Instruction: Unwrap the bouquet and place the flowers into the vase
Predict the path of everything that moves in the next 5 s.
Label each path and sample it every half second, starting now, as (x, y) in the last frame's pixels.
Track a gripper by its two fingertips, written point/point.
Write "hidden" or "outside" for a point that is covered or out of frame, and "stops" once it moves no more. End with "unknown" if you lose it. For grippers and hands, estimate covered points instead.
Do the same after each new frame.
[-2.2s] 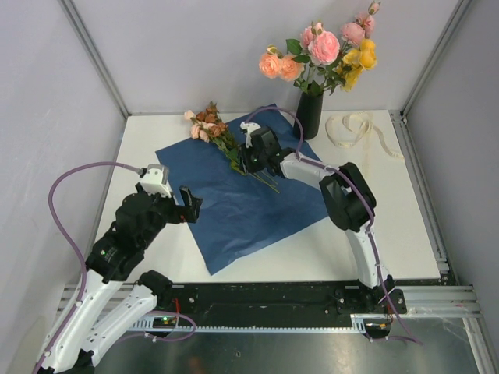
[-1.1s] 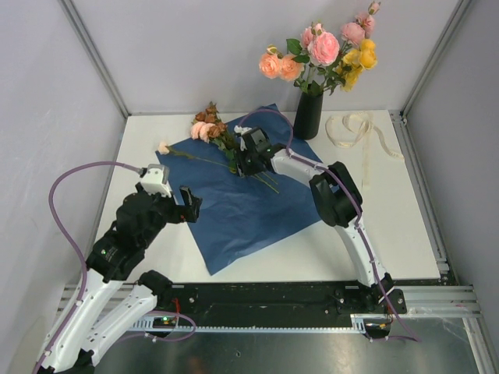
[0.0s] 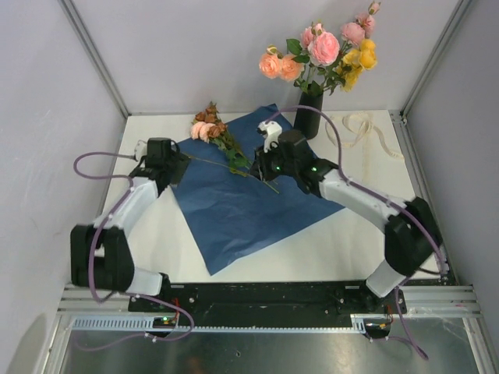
cream rose with long stem: (204, 161) (204, 161) (204, 161) (204, 161) (204, 161) (199, 143) (211, 154) (233, 179) (237, 183) (265, 148) (315, 83)
robot's left gripper: (181, 175)/(188, 160) (190, 166)/(194, 155) (194, 163)/(197, 153) (193, 156)/(194, 153) (196, 157)/(196, 157) (188, 126)/(188, 126) (201, 133)/(201, 133) (241, 170)/(241, 170) (244, 176)/(244, 176) (235, 176)/(250, 184) (192, 181)/(217, 188)
robot's right gripper: (249, 172)/(253, 170) (261, 178)/(265, 175) (266, 177)/(270, 174) (269, 173)/(274, 170) (272, 173)/(276, 170) (272, 171)/(277, 167) (264, 154)/(270, 151) (247, 153)/(252, 150) (238, 161)/(242, 159) (245, 156)/(245, 156) (308, 75)/(308, 75)

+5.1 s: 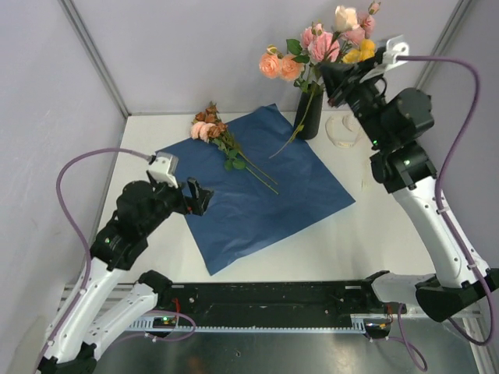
cream rose with long stem: (321, 74) (340, 51) (346, 35) (340, 31) (335, 34) (336, 33) (338, 32) (342, 30) (346, 28) (336, 33) (321, 47)
robot's left gripper: (186, 183)/(212, 190) (171, 185)/(199, 189) (170, 185)/(198, 189) stops
robot's right gripper: (320, 62)/(320, 62) (348, 24)/(348, 24) outside outside (338, 13)/(338, 13) (339, 15)/(339, 15) (339, 15)/(339, 15) (348, 9)/(348, 9) (355, 2)/(355, 2) (343, 9)/(343, 9) (321, 34)/(321, 34)

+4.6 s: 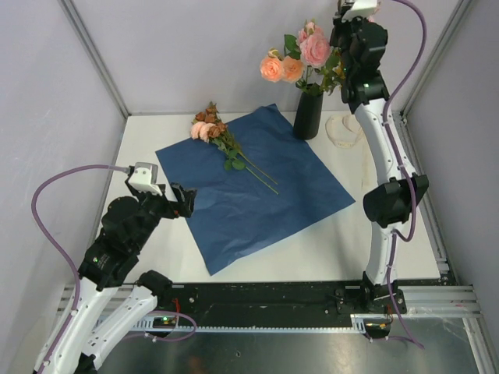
cream rose with long stem: (334, 34) (319, 49) (322, 53) (331, 51) stops
peach two-bloom flower stem: (226, 152) (226, 152) (226, 152) (226, 152) (226, 152) (226, 152) (226, 152) (225, 150) (224, 156) (223, 172) (223, 173)
rust-brown rose stem: (228, 140) (228, 140) (228, 140) (228, 140) (228, 140) (228, 140) (228, 140) (228, 140) (226, 147) (224, 160) (224, 160)
blue wrapping paper: (248, 186) (248, 186) (248, 186) (248, 186) (248, 186) (248, 186) (248, 186) (248, 187) (252, 193) (260, 203) (260, 203)
robot's left gripper: (166, 185)/(195, 188) (166, 185)/(195, 188) (166, 185)/(195, 188) (161, 185)/(190, 187) (161, 186)/(190, 188) (161, 186)/(191, 188) (161, 186)/(191, 188) (162, 186)/(191, 188) (180, 184)/(203, 181) (210, 186)/(229, 176) (191, 191)/(208, 179)
robot's right gripper: (338, 13)/(338, 13) (318, 38)/(318, 38) (312, 61)/(324, 60) (294, 119)/(305, 116) (255, 175)/(263, 170) (245, 173)/(251, 170) (249, 174)/(255, 171) (251, 174)/(251, 174) (247, 160)/(247, 160) (245, 175)/(246, 174) (242, 186)/(248, 182)

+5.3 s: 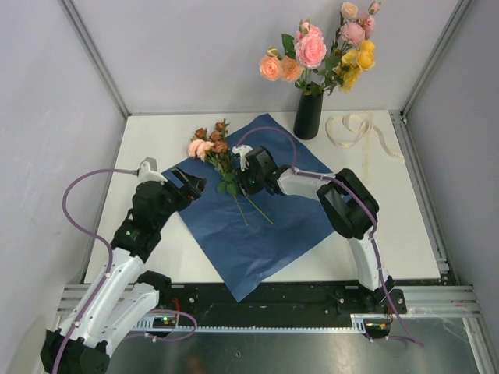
peach two-bloom flower stem: (223, 173) (222, 170) (217, 155) (213, 139) (216, 138) (220, 138) (231, 141) (239, 143) (254, 127) (304, 75) (341, 43)
robot's left gripper: (187, 191)/(204, 179) (188, 194)/(204, 182) (189, 194)/(205, 182) (202, 175)/(214, 168) (226, 164)/(233, 162) (237, 165)/(237, 165) (244, 171)/(244, 171) (248, 181)/(248, 181) (237, 177)/(252, 184) (207, 181)/(230, 191) (193, 185)/(218, 194)
robot's right gripper: (240, 192)/(246, 188) (241, 189)/(241, 189) (233, 173)/(233, 173) (233, 176)/(233, 176) (231, 179)/(231, 179) (232, 185)/(234, 183) (245, 158)/(256, 150) (238, 158)/(241, 156) (250, 143)/(250, 143) (298, 94)/(298, 94) (350, 41)/(350, 41)

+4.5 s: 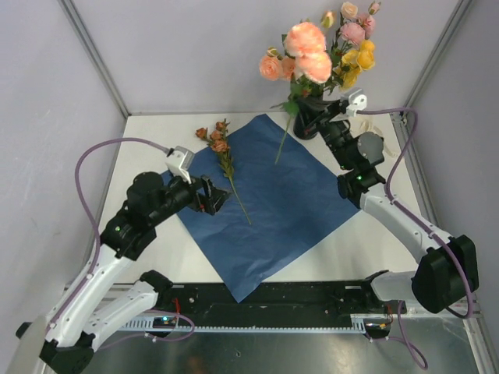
peach two-bloom flower stem: (303, 76) (341, 44) (344, 37) (333, 46) (325, 54) (323, 65) stops
robot's left gripper: (208, 181)/(230, 191) (193, 185)/(218, 194) (191, 186)/(216, 196) (190, 186)/(215, 196) (190, 186)/(215, 195) (189, 186)/(215, 195) (187, 186)/(213, 191) (202, 176)/(223, 172) (211, 178)/(227, 174) (223, 180)/(233, 178) (229, 179)/(231, 179)
robot's right gripper: (297, 95)/(297, 95) (350, 42)/(350, 42) (342, 24)/(342, 24) (331, 45)/(331, 45) (322, 64)/(322, 64) (313, 88)/(325, 87) (304, 117)/(318, 117) (292, 171)/(304, 167) (300, 187)/(311, 182) stops

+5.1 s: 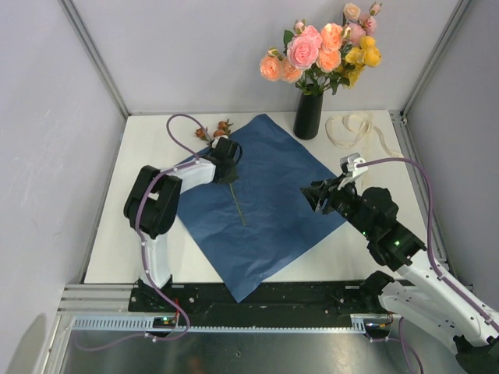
rust-brown rose stem: (223, 161) (228, 139) (247, 157) (249, 164) (257, 163) (298, 125) (346, 75) (349, 50) (350, 43) (344, 49) (336, 59)
robot's left gripper: (229, 179)/(230, 179) (230, 161)/(230, 161) (242, 183)/(242, 183) (244, 203)/(244, 203) (243, 206)/(245, 207) (212, 197)/(234, 208) (187, 195)/(213, 204) stops
robot's right gripper: (301, 187)/(311, 183) (289, 183)/(301, 181) (270, 173)/(281, 173) (249, 180)/(257, 180) (244, 179)/(244, 179) (283, 144)/(283, 144) (332, 91)/(332, 91) (343, 61)/(343, 61) (343, 45)/(343, 45) (335, 56)/(335, 56) (323, 73)/(323, 73)

